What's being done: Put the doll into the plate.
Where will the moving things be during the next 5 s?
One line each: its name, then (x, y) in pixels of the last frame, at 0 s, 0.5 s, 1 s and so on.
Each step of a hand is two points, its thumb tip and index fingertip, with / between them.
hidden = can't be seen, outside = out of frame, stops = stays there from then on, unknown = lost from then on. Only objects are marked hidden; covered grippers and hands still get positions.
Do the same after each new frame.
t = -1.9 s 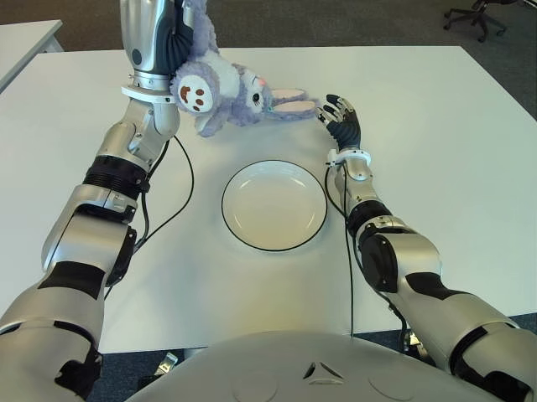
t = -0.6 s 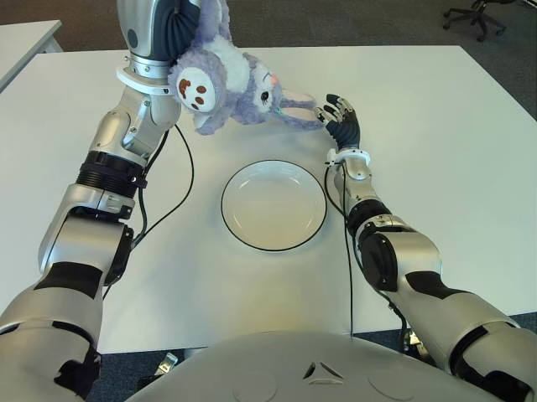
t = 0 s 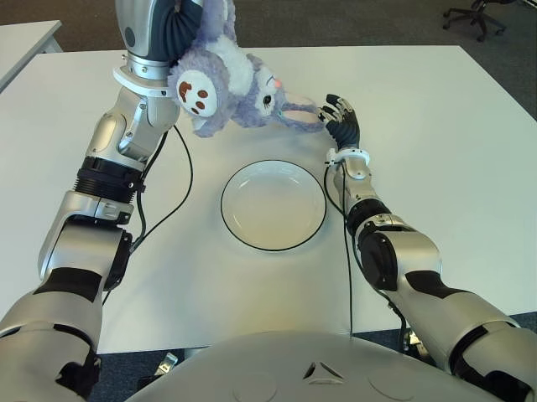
purple plush rabbit doll: (230, 87) (232, 88) (231, 92) (232, 99) (235, 107) (237, 116) (240, 125) (244, 130) (247, 134) (251, 137) (255, 140)
left robot hand: outside outside outside outside (221, 12)/(235, 0) (227, 23)/(245, 8) (237, 38)/(258, 22) (245, 47)/(268, 34) (253, 56)/(277, 43) (261, 63)/(286, 49) (269, 70)/(295, 56)

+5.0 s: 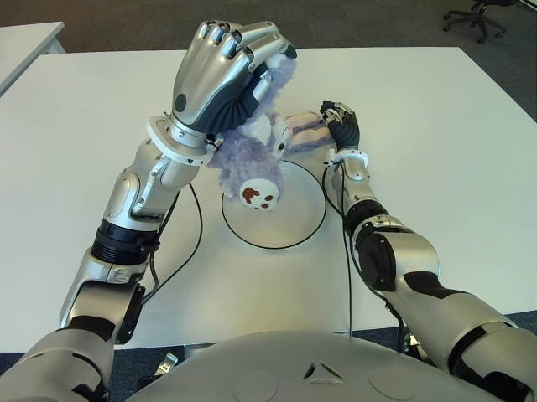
left robot hand: (269, 70)/(295, 56) (272, 74)/(298, 61) (275, 76)/(301, 64) (277, 80)/(301, 70) (279, 83)/(302, 75) (280, 87)/(302, 80) (280, 88)/(302, 82) (280, 89)/(302, 83) (283, 98)/(305, 94) (281, 104)/(301, 100) (281, 108)/(299, 106)

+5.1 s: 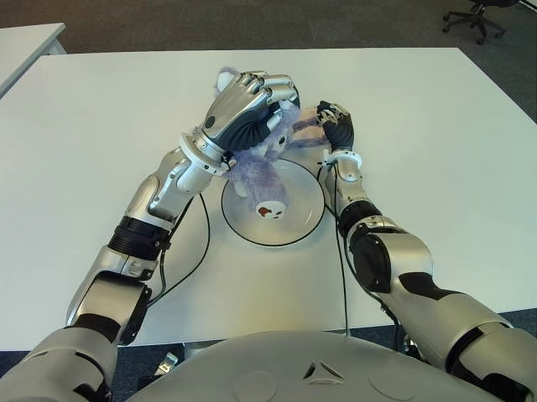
purple plush rabbit doll: (257, 145) (257, 148) (257, 151) (257, 154) (257, 156) (257, 159) (260, 162) (262, 166) stops
left robot hand: (281, 109)/(300, 107) (286, 117)/(304, 116) (290, 127)/(310, 126) (291, 133)/(311, 134) (291, 136)/(312, 137) (294, 142)/(314, 144) (300, 155)/(326, 142) (306, 166)/(335, 147) (308, 171)/(337, 151) (309, 172)/(338, 152) (311, 174)/(340, 141)

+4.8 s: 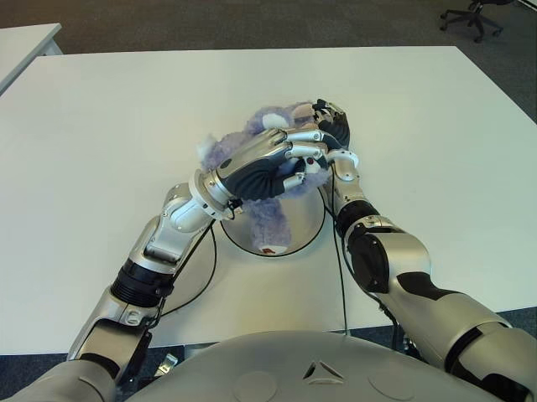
left robot hand: (309, 172)/(340, 149) (316, 178)/(341, 125) (318, 192)/(340, 125) (317, 200)/(338, 126) (312, 197)/(332, 122) (301, 190)/(319, 109) (282, 174)/(295, 84) (268, 162)/(276, 64) (262, 149)/(263, 54) (253, 143)/(256, 53) (237, 128)/(235, 36)

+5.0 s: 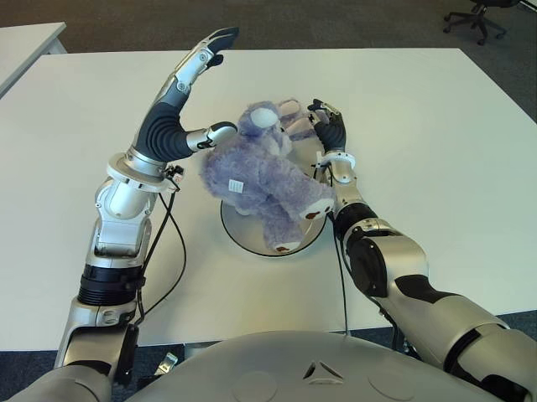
left robot hand: (237, 128)/(235, 36) (229, 131)/(221, 39) (209, 118)/(203, 37) (200, 105)/(193, 40) (201, 101)/(189, 45) (200, 99)/(185, 47) (198, 97)/(182, 51) (197, 98)/(180, 57) (203, 100)/(181, 63) (204, 100)/(183, 67) (205, 103)/(184, 77)

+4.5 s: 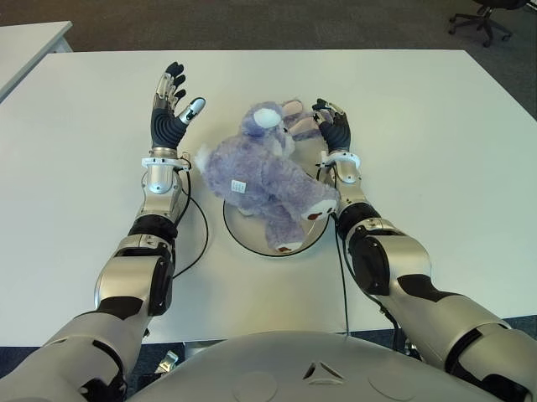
left robot hand: (204, 100)/(183, 67) (205, 103)/(184, 77) (206, 106)/(184, 87) (208, 109)/(185, 96) stops
right robot hand: (315, 114)/(312, 106) (316, 114)/(313, 106) (316, 114)/(313, 106) (316, 114)/(314, 106) (315, 114)/(313, 106) (315, 114)/(313, 107) (315, 114)/(313, 107) (315, 114)/(312, 107) (316, 114)/(314, 107) (320, 115)/(317, 107) (326, 116)/(323, 107)

